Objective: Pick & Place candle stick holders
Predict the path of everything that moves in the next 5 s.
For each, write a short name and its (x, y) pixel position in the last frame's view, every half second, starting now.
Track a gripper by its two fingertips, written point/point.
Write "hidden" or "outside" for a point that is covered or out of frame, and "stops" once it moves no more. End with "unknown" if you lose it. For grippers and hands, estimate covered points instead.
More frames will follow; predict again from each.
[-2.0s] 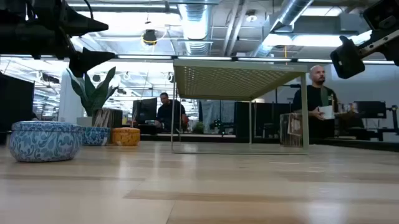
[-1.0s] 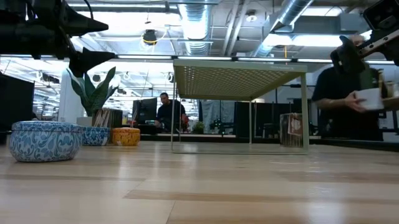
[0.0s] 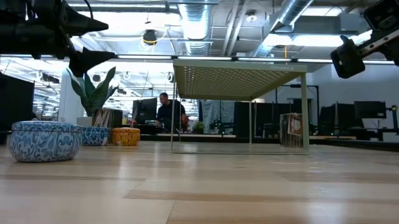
robot's left gripper: (116, 57)/(111, 31) (116, 54)/(110, 27) (116, 44)/(109, 16) (115, 38)/(107, 7) (115, 36)/(107, 5) (115, 35)/(106, 4) (113, 26)/outside (112, 23)/outside (113, 25)/outside (121, 37)/(125, 13) (139, 54)/(153, 45)
robot's right gripper: outside/(343, 39) outside/(364, 21) outside/(361, 25) outside/(388, 21) (346, 28)/(312, 54) (309, 41)/(304, 73) (308, 36)/(304, 72) (305, 46)/(304, 80) stops

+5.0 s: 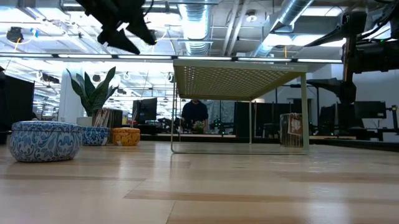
clear ribbed candlestick holder with tag: (107, 127) (107, 127) (107, 127) (107, 127) (107, 127) (106, 127) (106, 127) (106, 127) (105, 126) (106, 126) (121, 104)
robot's left gripper: (139, 54)/(153, 45) (123, 88)/(137, 86) (115, 100)/(127, 102) (103, 104)/(114, 106) (104, 113)/(113, 115) (110, 94)/(120, 93) (109, 110)/(117, 111) (101, 114)/(109, 115) (102, 122)/(109, 120) (105, 122)/(111, 120) (113, 106)/(122, 103)

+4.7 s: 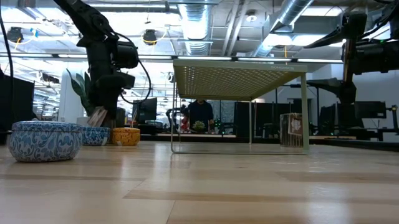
clear ribbed candlestick holder with tag: (107, 126) (131, 90) (163, 55) (178, 61) (180, 66) (182, 68) (183, 70) hidden hidden hidden hidden
robot's left gripper: (105, 121)/(112, 119) (123, 90)/(135, 85) (156, 50)/(168, 40) (173, 64)/(185, 57) (178, 72)/(189, 65) (179, 72)/(191, 64) (181, 71)/(192, 63) (188, 67)/(199, 58) (188, 69)/(199, 61) (179, 53)/(190, 44) (169, 23)/(179, 10)
robot's right gripper: (303, 50)/(305, 82) (303, 50)/(305, 82) (303, 50)/(305, 82) (304, 49)/(305, 81) (304, 49)/(305, 81) (304, 49)/(305, 81) (304, 49)/(305, 81) (304, 49)/(305, 81) (304, 49)/(305, 81) (305, 41)/(304, 73) (296, 25)/(306, 43)

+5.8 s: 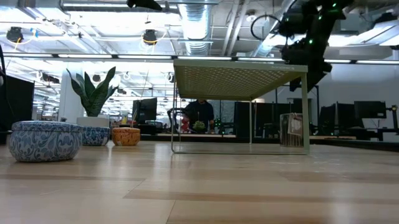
clear ribbed candlestick holder with tag: (292, 130) (292, 130) (292, 130) (291, 130) (291, 130) (291, 130) (291, 130) (285, 107) (280, 84) (256, 57) (239, 71)
robot's right gripper: (292, 91)/(304, 93) (287, 105)/(296, 107) (289, 114)/(296, 116) (282, 103)/(289, 107) (285, 104)/(291, 110) (291, 118)/(297, 124) (291, 121)/(295, 125) (292, 116)/(295, 119) (281, 80)/(286, 85) (257, 49)/(262, 56) (234, 62)/(237, 68)

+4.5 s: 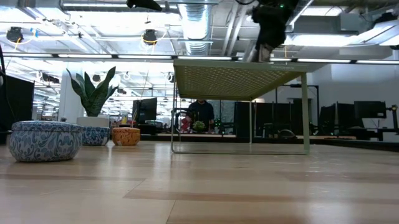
clear ribbed candlestick holder with tag: (256, 57) (239, 71) hidden hidden hidden hidden hidden hidden hidden hidden hidden
robot's right gripper: (257, 49)/(262, 56) (234, 62)/(237, 68) (232, 68)/(234, 74) (225, 66)/(229, 72) (233, 31)/(234, 41) (254, 51)/(254, 51) (241, 70)/(242, 70) (234, 69)/(234, 69) (239, 54)/(239, 54) (226, 65)/(226, 65) (231, 66)/(231, 66)

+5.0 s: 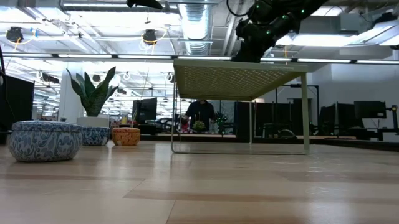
robot's right gripper: (229, 67)/(229, 67) (313, 39)/(311, 43) outside outside outside outside outside outside outside outside outside

